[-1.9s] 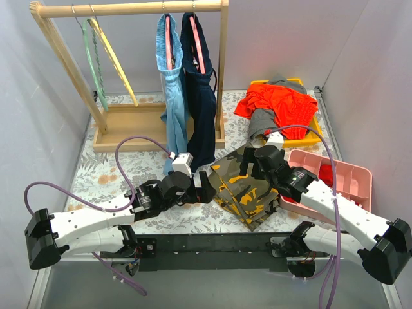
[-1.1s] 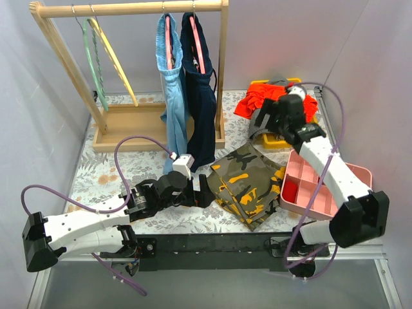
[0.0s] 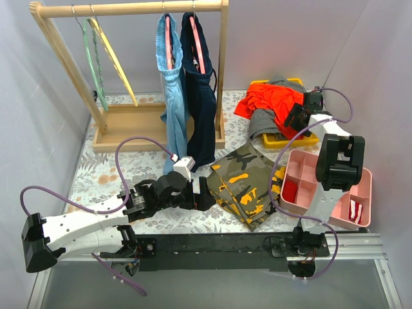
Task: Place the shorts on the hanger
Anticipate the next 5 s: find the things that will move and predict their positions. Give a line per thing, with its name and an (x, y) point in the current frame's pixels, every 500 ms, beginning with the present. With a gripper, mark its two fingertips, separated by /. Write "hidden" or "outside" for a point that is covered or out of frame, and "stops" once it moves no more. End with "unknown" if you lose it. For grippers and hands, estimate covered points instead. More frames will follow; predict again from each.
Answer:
orange shorts: (278, 107) (276, 105) (273, 94) (277, 89) (255, 153) (242, 178) (238, 178) (238, 177) (239, 177) (236, 176) (215, 153)
robot's left gripper: (195, 198)/(216, 201) (196, 197)/(216, 199) (202, 189)/(223, 192) (209, 171)/(229, 176) (196, 166)/(217, 168) (184, 198)/(205, 197) (197, 198)/(210, 197) (188, 207)/(201, 205) (196, 201)/(201, 200) (194, 186)/(195, 186) (163, 116)/(165, 116)
robot's right gripper: (287, 126)/(300, 132) (298, 116)/(298, 116) (294, 62)/(294, 62) (305, 34)/(305, 34) (248, 114)/(248, 114) (215, 179)/(230, 176) (236, 180)/(251, 176) (247, 194)/(261, 190) (248, 203)/(264, 198) (260, 189)/(260, 189) (254, 113)/(254, 113)

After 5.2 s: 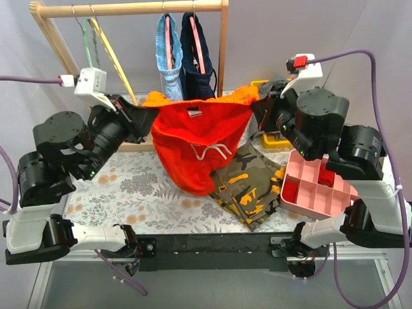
orange shorts: (198, 134) (197, 168) (194, 183) stops
yellow hanger: (113, 57) (113, 57) (113, 57) (113, 57) (113, 57) (113, 57) (114, 57) (117, 58) (119, 63) (114, 75) (115, 86)
robot's left gripper: (157, 108)/(159, 108) (166, 155)/(168, 155) (181, 187)/(185, 187) (162, 140)/(175, 144) (128, 89)/(153, 83) (95, 68)/(119, 59) (111, 63)/(126, 58) (115, 62)/(119, 61) (116, 60)/(120, 59) (120, 77)/(124, 76) (109, 98)/(112, 97)
robot's right gripper: (254, 103)/(254, 103) (239, 139)/(239, 139) (240, 175)/(240, 175) (237, 174)/(237, 174) (236, 174)/(236, 174) (235, 174)/(235, 174) (235, 174)/(235, 174) (234, 174)/(234, 174) (234, 174)/(234, 174) (234, 173)/(234, 173) (239, 175)/(239, 175)

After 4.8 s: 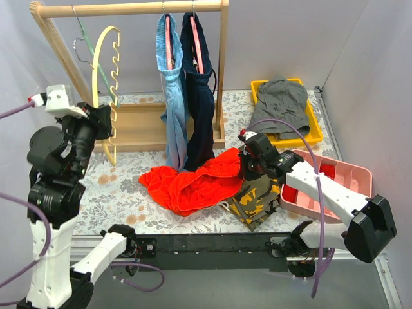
orange shorts: (196, 184) (198, 184) (201, 185) (199, 184) (198, 184) (197, 183) (198, 183) (200, 182) (202, 181) stops
yellow hanger: (105, 88) (139, 81) (188, 136) (181, 175) (180, 187) (184, 186) (193, 181) (203, 187) (212, 184) (218, 188) (223, 191)
robot's left gripper: (105, 105)/(109, 104) (128, 112)/(132, 113) (177, 149)/(179, 151) (164, 189)/(166, 190) (166, 199)/(168, 200) (175, 190)/(177, 192) (186, 183)/(188, 186) (202, 197)/(204, 200) (209, 189)/(212, 191) (218, 190)/(220, 192) (221, 193)/(223, 195)
robot's right gripper: (240, 176)/(240, 176) (245, 179)/(245, 179) (249, 184)/(249, 184) (250, 180)/(250, 180) (246, 164)/(246, 164) (244, 165)/(244, 165) (245, 165)/(245, 165) (253, 163)/(253, 163) (251, 161)/(251, 161) (248, 163)/(251, 164) (260, 158)/(271, 162)

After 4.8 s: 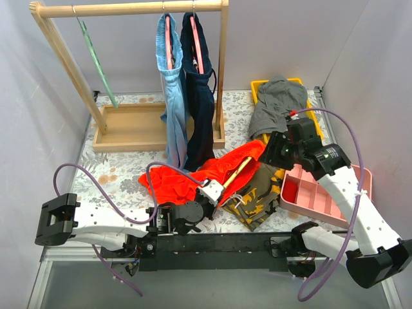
orange shorts: (203, 179) (204, 178) (205, 177) (209, 178) (212, 180) (212, 178) (211, 178) (210, 176) (211, 174) stops
yellow hanger: (221, 190) (227, 192) (233, 196) (237, 200) (239, 202) (240, 204) (237, 200) (233, 192) (233, 184) (234, 182) (237, 181)
robot's left gripper: (221, 193)/(223, 195) (224, 197)/(226, 199) (231, 194)/(234, 197) (222, 189)/(234, 198) (204, 206)/(217, 210) (208, 209)/(222, 214) (204, 208)/(207, 209) (198, 208)/(199, 208) (198, 208)/(199, 208) (201, 210)/(202, 210) (204, 209)/(205, 209)
robot's right gripper: (259, 159)/(270, 163) (258, 155)/(269, 164) (259, 163)/(261, 166) (260, 168)/(262, 169) (261, 165)/(262, 167) (261, 168)/(263, 170) (259, 165)/(260, 167) (261, 151)/(262, 154) (267, 146)/(268, 148) (269, 143)/(270, 146) (274, 140)/(275, 142)

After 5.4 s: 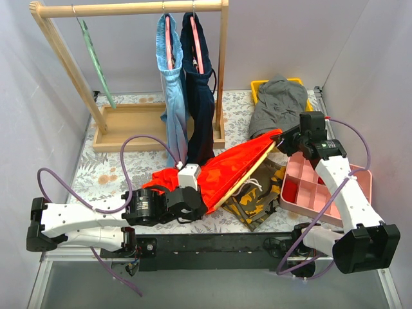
yellow hanger: (239, 180) (242, 179) (245, 173) (248, 168) (247, 170) (245, 173) stops
robot's left gripper: (205, 210)/(206, 211) (211, 218)/(212, 218) (214, 215)/(215, 216) (227, 186)/(229, 186) (225, 184)/(238, 188) (207, 198)/(223, 211) (219, 193)/(234, 206) (226, 192)/(234, 201) (223, 184)/(237, 198) (213, 198)/(227, 212) (218, 199)/(226, 207)
robot's right gripper: (274, 138)/(275, 140) (276, 139)/(277, 142) (274, 136)/(276, 138) (274, 131)/(275, 134) (270, 139)/(272, 142) (267, 142)/(269, 145) (267, 145)/(268, 148) (264, 146)/(266, 149) stops

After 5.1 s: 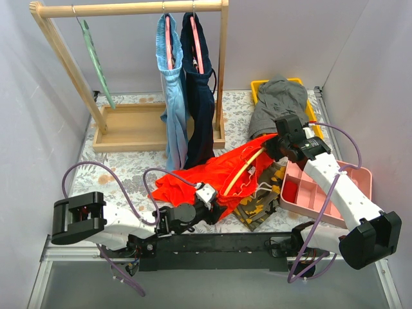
orange shorts: (220, 177) (219, 178) (218, 179) (215, 180) (198, 186) (171, 188) (139, 182) (115, 177) (117, 169) (126, 160) (131, 154)
yellow hanger: (244, 173) (242, 172) (239, 169) (235, 168) (207, 165) (172, 160) (123, 146) (86, 141) (95, 131) (117, 120) (129, 113)
robot's left gripper: (219, 198)/(227, 205) (224, 191)/(230, 196) (228, 189)/(231, 192) (216, 188)/(220, 191) (188, 180)/(192, 184) (139, 179)/(142, 183) (91, 174)/(93, 177) (59, 178)/(60, 181) (47, 173)/(49, 176) (95, 149)/(100, 150) (127, 119)/(133, 119)
robot's right gripper: (263, 146)/(264, 149) (262, 146)/(263, 148) (261, 141)/(264, 147) (256, 134)/(269, 141) (250, 124)/(265, 125) (231, 122)/(246, 119) (222, 122)/(238, 118) (224, 123)/(241, 120) (226, 125)/(243, 122) (228, 125)/(246, 122) (231, 127)/(249, 123)

